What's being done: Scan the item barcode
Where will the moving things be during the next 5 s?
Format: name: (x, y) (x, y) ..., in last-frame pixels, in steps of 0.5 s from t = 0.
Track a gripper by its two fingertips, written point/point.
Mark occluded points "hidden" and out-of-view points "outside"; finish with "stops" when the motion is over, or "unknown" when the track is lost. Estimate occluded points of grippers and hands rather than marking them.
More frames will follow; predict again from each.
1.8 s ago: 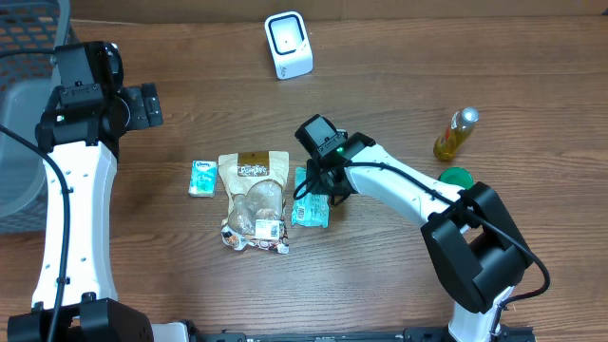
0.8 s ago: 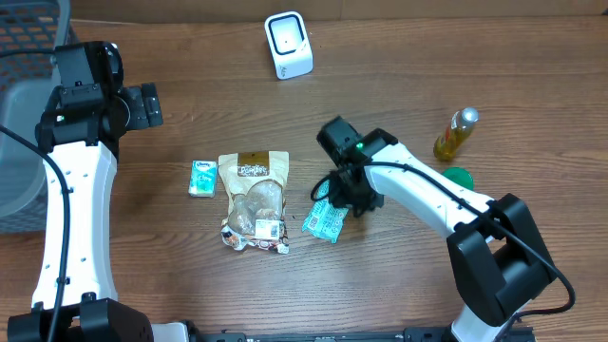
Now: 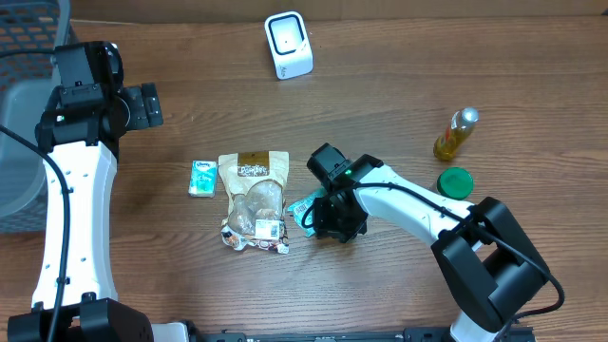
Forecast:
robot's left gripper: (93, 111)/(148, 102) (93, 111)/(148, 102) (93, 111)/(148, 102) (93, 111)/(148, 102) (93, 111)/(148, 102) (93, 111)/(148, 102) (114, 110)/(166, 100) (250, 141)/(253, 141) (294, 171)/(297, 172) (289, 200)/(294, 200) (283, 213)/(298, 212)
robot's right gripper: (320, 235)/(332, 236) (314, 236)/(328, 237) (326, 198)/(370, 200) stops

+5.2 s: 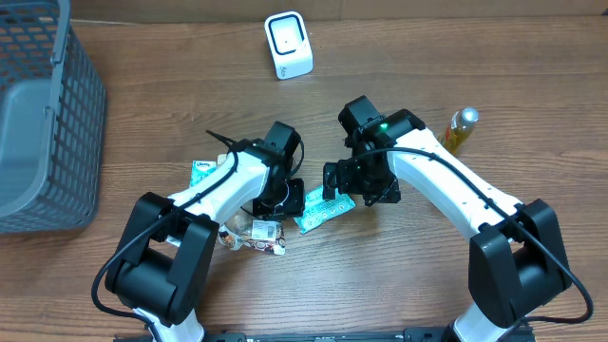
teal wipes packet: (321, 208) (326, 204) (326, 194) stops
robot's left gripper: (286, 216)/(301, 214) (292, 211)/(307, 207) (290, 193)/(303, 190) (288, 187)/(301, 185) (290, 186)/(306, 183) (294, 194)/(320, 190) (297, 193)/(325, 188) (294, 188)/(319, 185) (286, 185)/(313, 181) (284, 185)/(313, 181) (290, 170)/(321, 168)

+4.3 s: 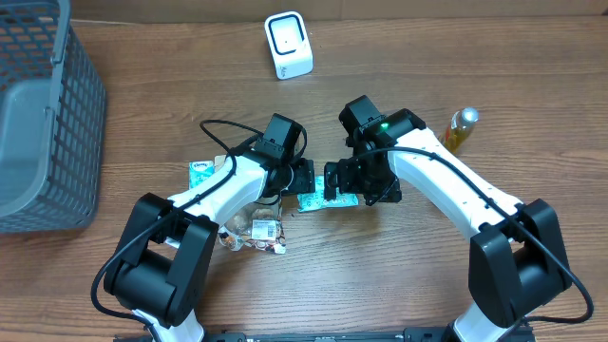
robot's left gripper: (285, 185)/(312, 181) (289, 184)/(317, 181) (267, 166)/(299, 161) (255, 174)/(289, 168) (255, 175)/(289, 169) (256, 173)/(290, 167) (259, 174)/(292, 168) (282, 181)/(283, 181) (296, 178)/(297, 178) (307, 182)/(308, 182) (306, 184)/(308, 184)
robot's right gripper: (328, 198)/(372, 199) (328, 198)/(372, 199) (328, 198)/(372, 199) (328, 198)/(372, 199) (328, 198)/(372, 199) (328, 198)/(372, 199) (328, 198)/(372, 199) (322, 186)/(365, 188) (348, 172)/(374, 177) (349, 184)/(373, 190) (343, 196)/(361, 201)

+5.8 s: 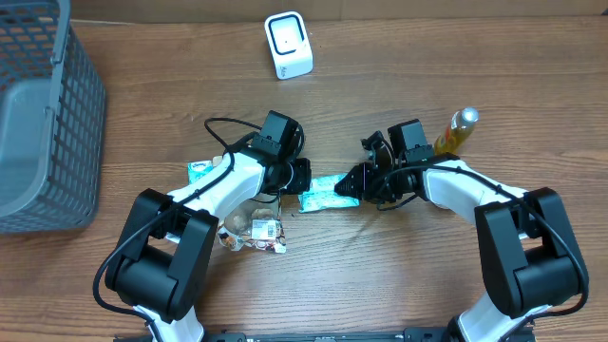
teal wipes packet: (329, 192) (326, 192) (319, 196) (317, 204) (313, 206) (313, 206) (312, 205) (312, 205) (318, 224) (334, 229) (345, 245)
robot's left gripper: (304, 184)/(306, 184) (302, 184)/(308, 183) (287, 161)/(301, 160) (278, 196)/(305, 201) (290, 204)/(304, 209) (298, 200)/(306, 203) (301, 195)/(306, 197) (290, 186)/(312, 193) (243, 161)/(262, 159) (182, 174)/(221, 161) (152, 179)/(197, 167)
robot's right gripper: (337, 190)/(345, 192) (340, 191)/(340, 191) (336, 192)/(336, 192) (333, 198)/(333, 198) (330, 199)/(330, 199) (330, 198)/(330, 198) (330, 198)/(330, 197) (330, 198)/(330, 198) (333, 208)/(333, 208) (357, 223)/(357, 223) (367, 239)/(367, 239)

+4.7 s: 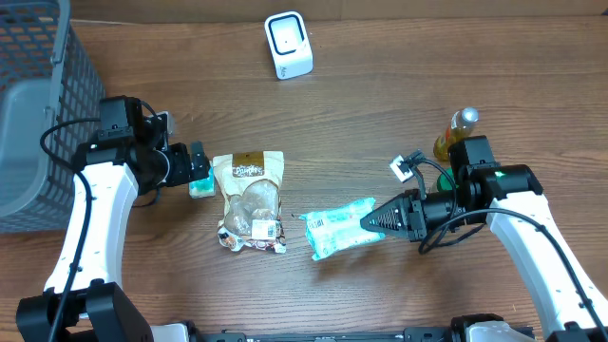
teal wipes packet: (343, 228) (346, 256) (347, 239) (348, 223) (364, 167) (344, 82) (327, 43) hidden hidden hidden hidden
robot's left gripper: (165, 177)/(208, 164) (151, 180)/(196, 167) stops
robot's right gripper: (364, 224)/(364, 224) (369, 249)/(369, 249) (370, 250)/(370, 250) (368, 225)/(368, 225) (383, 166)/(383, 166) (360, 74)/(360, 74) (332, 43)/(332, 43) (318, 36)/(318, 36) (312, 20)/(312, 20) (303, 43)/(303, 43) (285, 59)/(285, 59)

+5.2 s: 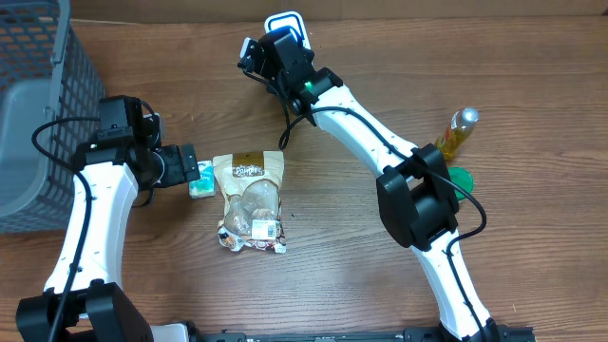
teal wipes packet: hidden hidden (343, 178) (351, 182) (364, 189) (374, 195) (374, 195) (388, 197) (416, 198) stops
robot's right gripper: (285, 61)/(285, 61) (298, 47)/(298, 47) (348, 140)/(348, 140) (370, 185)/(370, 185) (362, 175)/(403, 160) (347, 162)/(364, 163) (339, 186)/(339, 186) (373, 194)/(375, 194) (395, 194)/(400, 194) (365, 194)/(381, 197) (328, 192)/(345, 195)

